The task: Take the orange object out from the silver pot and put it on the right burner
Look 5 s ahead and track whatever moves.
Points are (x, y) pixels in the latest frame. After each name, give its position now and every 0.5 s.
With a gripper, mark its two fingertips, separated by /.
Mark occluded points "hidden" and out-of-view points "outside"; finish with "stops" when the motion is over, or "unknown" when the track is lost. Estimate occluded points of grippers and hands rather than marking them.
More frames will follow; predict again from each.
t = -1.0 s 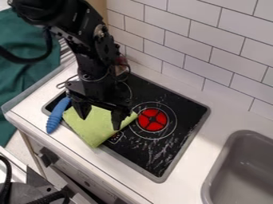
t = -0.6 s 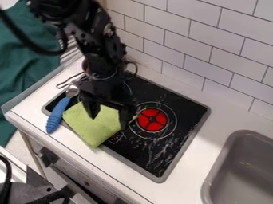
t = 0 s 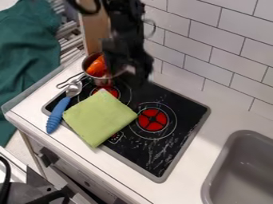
orange toy carrot: (99, 65) (99, 65) (99, 65) (99, 67) (99, 67) (100, 66) (102, 67) (106, 69) (108, 60) (126, 65) (154, 88)
black robot gripper: (111, 74)/(141, 85) (91, 53)/(116, 61) (79, 62)/(102, 70) (76, 69)/(99, 78) (80, 67)/(103, 76) (88, 63)/(111, 72) (91, 69)/(115, 77) (95, 72)/(118, 77) (102, 62)/(118, 66) (119, 66)/(137, 71) (146, 90)/(165, 94)

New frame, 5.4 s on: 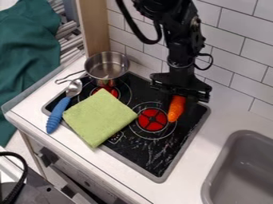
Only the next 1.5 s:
orange toy carrot: (177, 107) (181, 110) (180, 115) (177, 113)
black robot gripper: (167, 109)/(188, 113) (169, 112)/(191, 120) (165, 115)/(195, 126) (163, 106)/(195, 118)

